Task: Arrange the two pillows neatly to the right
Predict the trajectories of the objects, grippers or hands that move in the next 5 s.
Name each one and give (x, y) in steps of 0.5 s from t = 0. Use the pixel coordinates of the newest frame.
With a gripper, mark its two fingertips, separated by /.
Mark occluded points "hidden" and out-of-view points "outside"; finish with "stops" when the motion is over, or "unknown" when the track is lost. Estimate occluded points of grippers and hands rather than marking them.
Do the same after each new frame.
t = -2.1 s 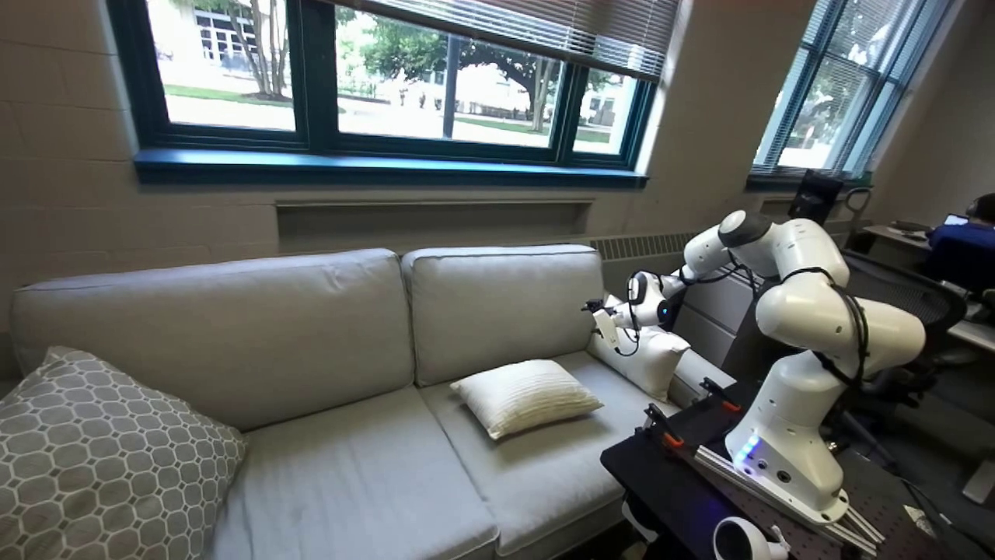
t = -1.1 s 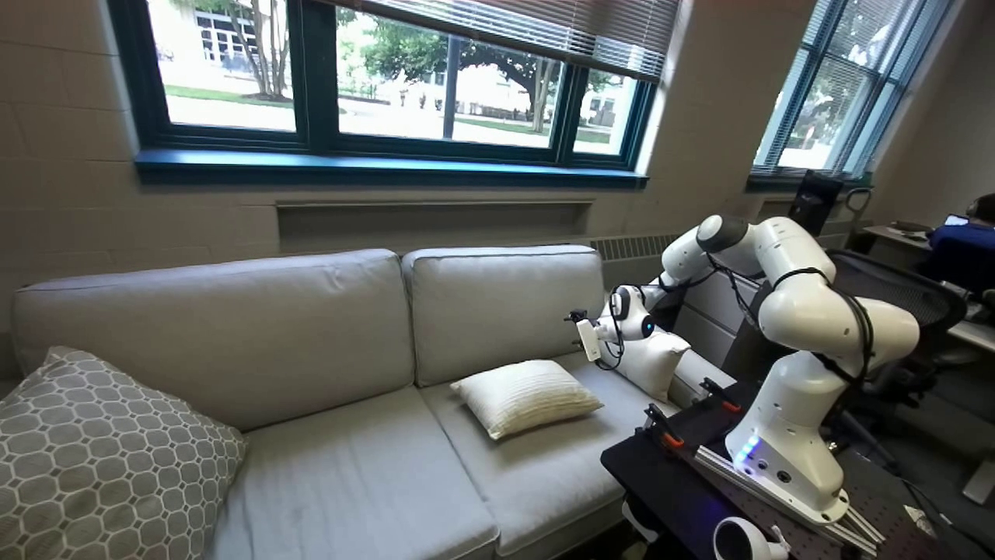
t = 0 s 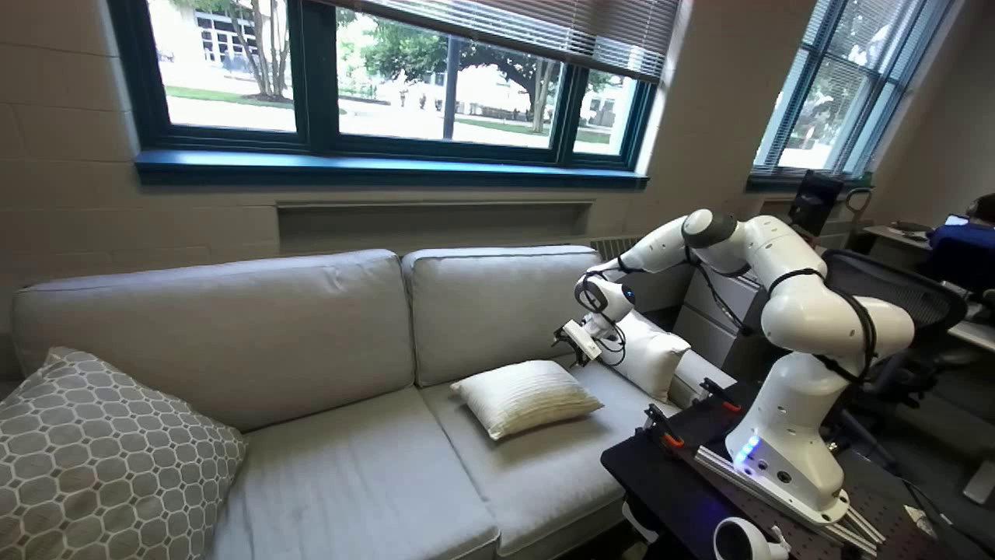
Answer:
gripper: (571, 365)/(555, 346) (560, 365)/(544, 346) (551, 377)/(534, 358) (558, 399)/(538, 383) (559, 404)/(542, 391) (548, 387)/(543, 383) (554, 366)/(553, 365) (558, 359)/(553, 352) (559, 360)/(552, 350) (568, 371)/(552, 353) (579, 384)/(560, 369)

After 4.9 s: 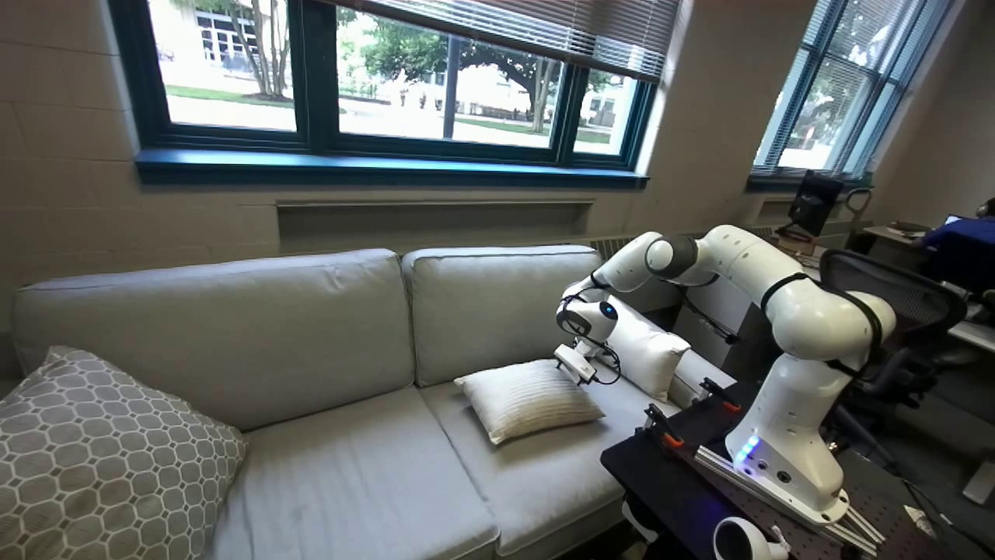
cream ribbed pillow: (529, 400) (524, 401) (520, 403) (517, 401) (514, 399) (513, 397) (520, 375) (552, 374) stops
gripper: (579, 383)/(560, 367) (573, 388)/(552, 374) (558, 388)/(539, 372) (553, 388)/(540, 374) (543, 376)/(540, 372) (541, 372)/(539, 370) (545, 341)/(544, 339) (579, 306)/(579, 304) (626, 287)/(626, 285) (588, 321)/(586, 305) (565, 353)/(553, 333)

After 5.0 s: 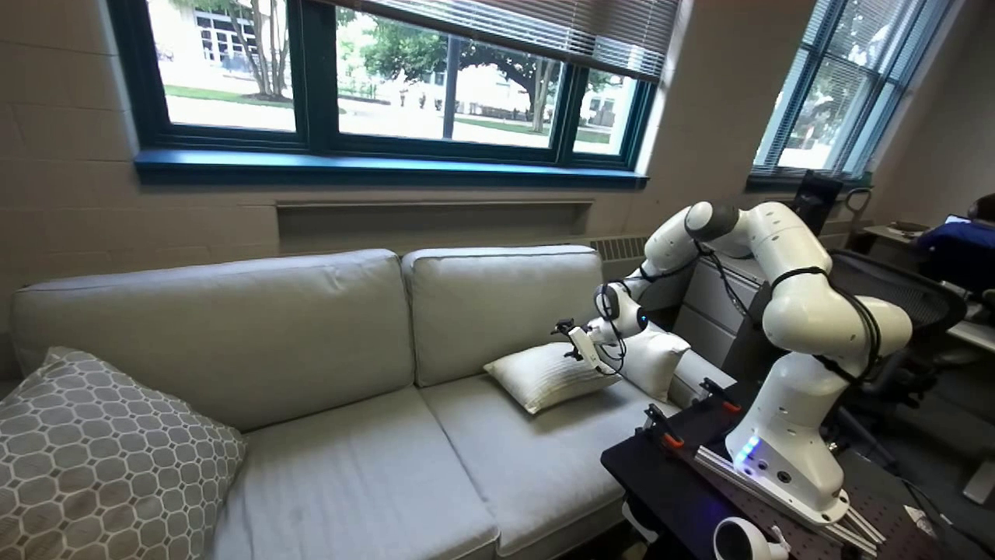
cream ribbed pillow: (552, 375) (552, 375) (551, 379) (550, 376) (549, 373) (548, 370) (546, 366) (556, 341) (572, 318) (592, 300) (614, 302)
gripper: (565, 353)/(553, 333) (559, 368)/(539, 353) (568, 409)/(545, 396) (563, 400)/(542, 386) (550, 388)/(539, 379) (545, 383)/(544, 381) (539, 367)/(538, 366) (547, 322)/(547, 320) (578, 287)/(578, 286) (602, 266)/(602, 265) (624, 261)/(624, 260)

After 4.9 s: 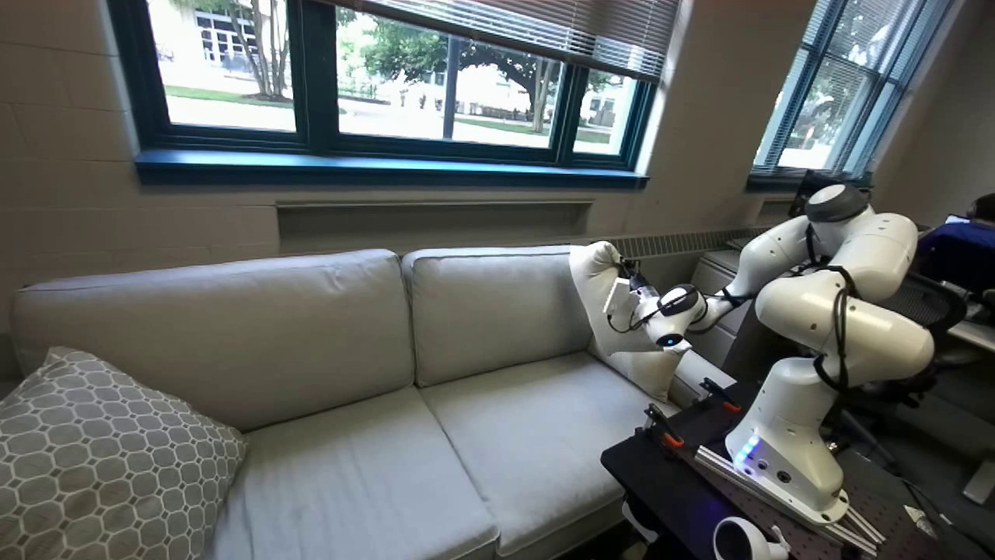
cream ribbed pillow: (613, 300) (620, 308) (616, 344) (619, 362) (618, 363) (592, 355) (575, 352) (581, 351) (598, 350) (618, 351) (625, 352)
gripper: (618, 260)/(619, 258) (623, 266)/(623, 265) (615, 317)/(615, 315) (637, 344)/(637, 343) (634, 336)/(633, 335) (595, 318)/(594, 317) (559, 314)/(558, 313) (571, 314)/(571, 313) (617, 312)/(616, 310) (640, 319)/(639, 316) (637, 325)/(634, 310)

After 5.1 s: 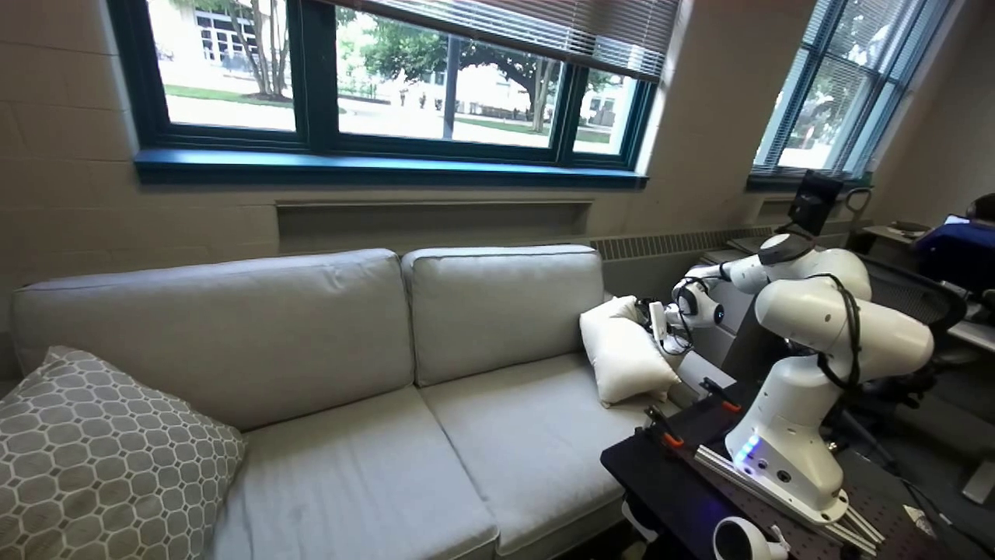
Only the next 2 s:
gripper: (639, 325)/(636, 307) (654, 312)/(650, 292) (649, 299)/(646, 279) (628, 290)/(627, 271) (605, 289)/(601, 271)

